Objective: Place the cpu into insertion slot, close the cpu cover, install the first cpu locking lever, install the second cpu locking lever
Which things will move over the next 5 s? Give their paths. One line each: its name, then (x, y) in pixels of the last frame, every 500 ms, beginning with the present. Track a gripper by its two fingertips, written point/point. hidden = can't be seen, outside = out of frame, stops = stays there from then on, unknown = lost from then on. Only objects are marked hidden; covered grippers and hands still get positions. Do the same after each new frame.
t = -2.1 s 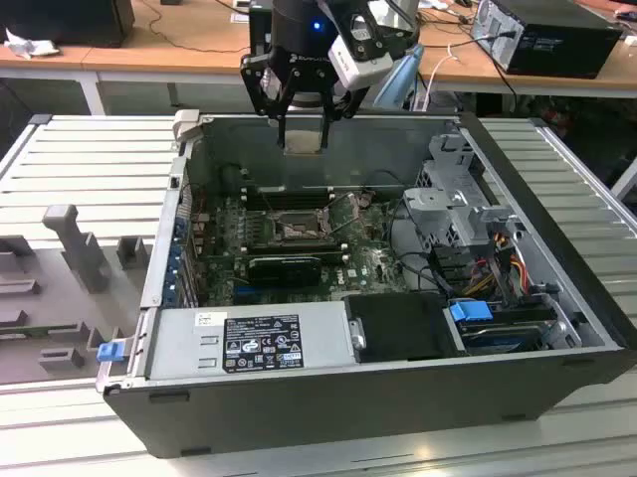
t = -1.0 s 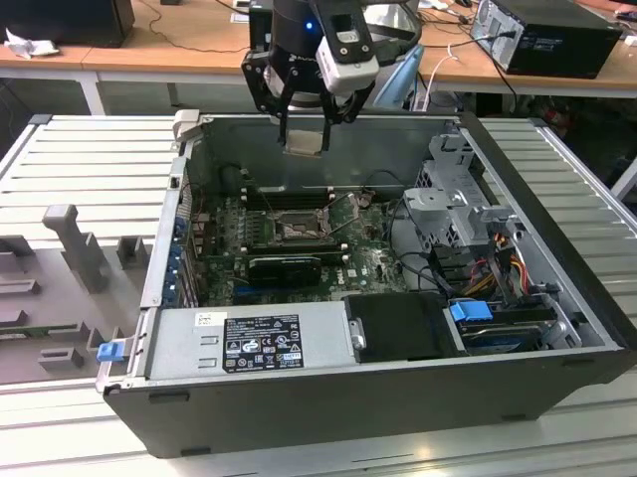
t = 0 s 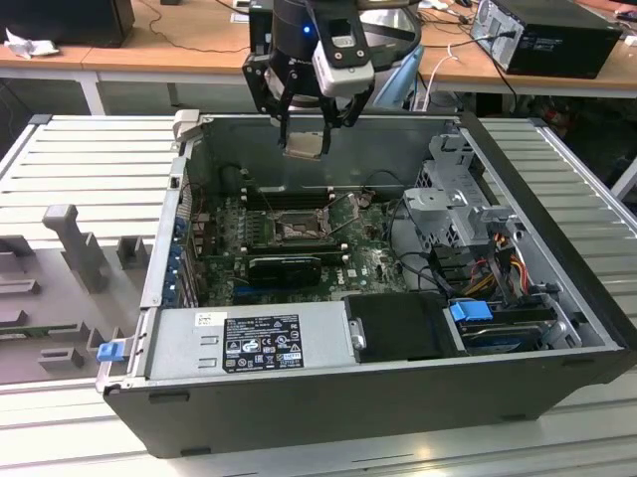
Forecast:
square silver CPU: (304, 145) (304, 146) (305, 146) (306, 147) (307, 147) (309, 148) (309, 149) (310, 150) (311, 151) stops
gripper: (323, 153)/(288, 147) (323, 154)/(289, 147) (324, 154)/(290, 146) (324, 155)/(291, 146) (325, 156)/(293, 145) (325, 158)/(295, 145) (325, 160)/(297, 145) (325, 162)/(299, 146) (325, 163)/(301, 147) (325, 166)/(301, 149) (325, 169)/(301, 152)

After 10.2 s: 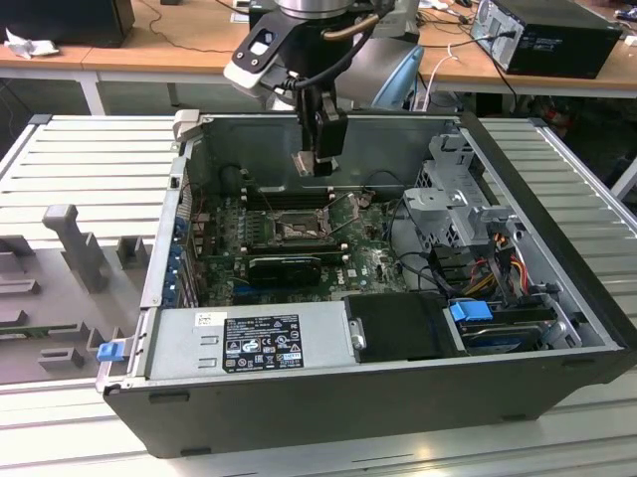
square silver CPU: (316, 163) (316, 163) (316, 163) (316, 164) (317, 164) (317, 167) (317, 170) (316, 173) (315, 176) (315, 181) (314, 185)
gripper: (321, 178)/(312, 156) (321, 178)/(312, 156) (320, 178)/(313, 157) (320, 180)/(314, 158) (319, 181)/(315, 159) (318, 183)/(315, 161) (318, 187)/(315, 165) (318, 190)/(314, 168) (318, 191)/(314, 169) (318, 194)/(314, 172) (317, 198)/(314, 176)

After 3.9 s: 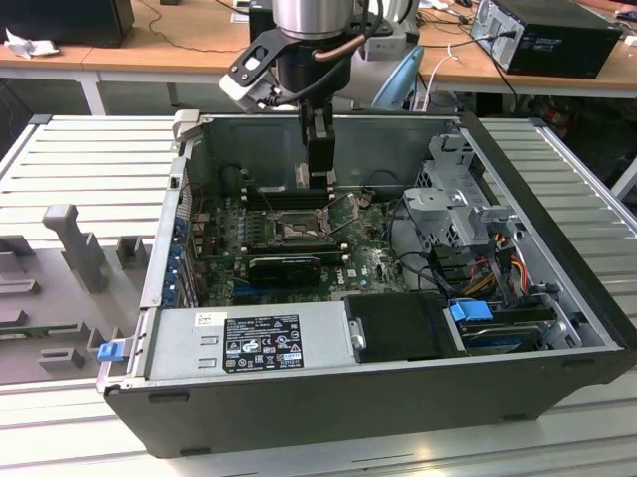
square silver CPU: (316, 175) (315, 180) (315, 184) (314, 189) (314, 194) (312, 199) (311, 204) (310, 209) (309, 214) (307, 215) (304, 215)
gripper: (318, 191)/(314, 169) (318, 193)/(314, 171) (317, 197)/(314, 175) (317, 201)/(314, 179) (316, 208)/(313, 186) (313, 215)/(310, 193) (312, 221)/(309, 199) (311, 227)/(308, 205) (310, 231)/(307, 210) (308, 228)/(305, 207) (303, 229)/(301, 208)

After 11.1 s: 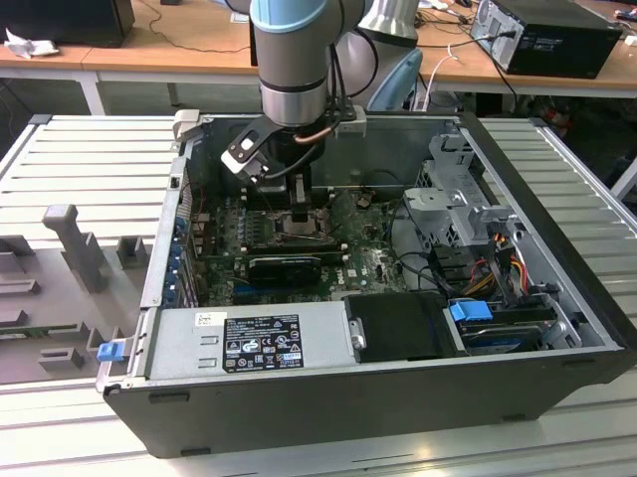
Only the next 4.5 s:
gripper: (300, 223)/(300, 222) (300, 222)/(300, 222) (301, 221)/(300, 220) (304, 220)/(304, 220) (309, 219)/(309, 218) (311, 205)/(311, 205) (321, 202)/(321, 202) (330, 199)/(330, 199) (351, 198)/(351, 198) (364, 201)/(363, 200)

